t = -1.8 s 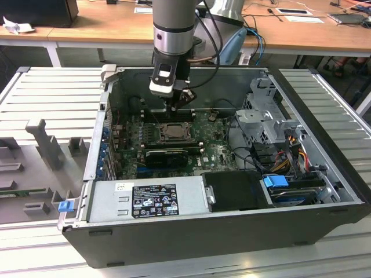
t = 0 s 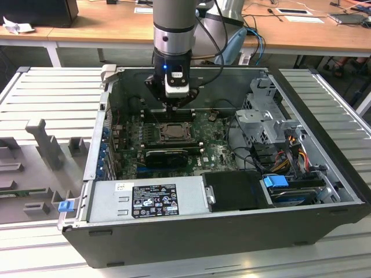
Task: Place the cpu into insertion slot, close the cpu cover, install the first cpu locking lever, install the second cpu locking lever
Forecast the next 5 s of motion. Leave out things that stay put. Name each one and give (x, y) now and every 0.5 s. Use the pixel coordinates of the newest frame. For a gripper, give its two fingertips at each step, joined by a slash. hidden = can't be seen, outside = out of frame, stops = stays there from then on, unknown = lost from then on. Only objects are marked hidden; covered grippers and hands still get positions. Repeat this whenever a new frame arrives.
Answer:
gripper: (171, 117)/(171, 116) (171, 117)/(170, 116) (170, 117)/(170, 116) (170, 117)/(170, 117) (170, 117)/(170, 117) (167, 117)/(167, 117) (164, 117)/(164, 117) (158, 117)/(157, 117) (153, 117)/(153, 117) stops

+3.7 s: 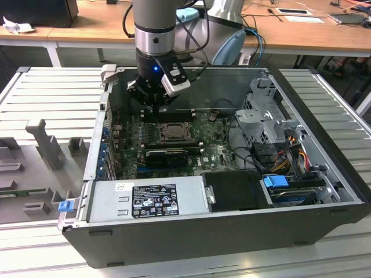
gripper: (156, 117)/(156, 117) (152, 117)/(152, 117) (152, 117)/(152, 117) (151, 117)/(151, 117) (150, 117)/(150, 117) (149, 117)/(149, 117) (146, 116)/(146, 116) (144, 113)/(144, 113) (144, 112)/(144, 112) (146, 111)/(146, 111) (152, 111)/(152, 111)

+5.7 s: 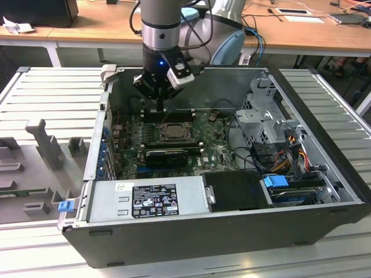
metal cpu locking lever: (166, 116) (168, 117) (171, 117) stops
gripper: (161, 111)/(160, 111) (166, 111)/(165, 111) (167, 111)/(167, 111) (167, 111)/(167, 111) (169, 112)/(169, 112) (172, 113)/(172, 113) (174, 115)/(174, 115) stops

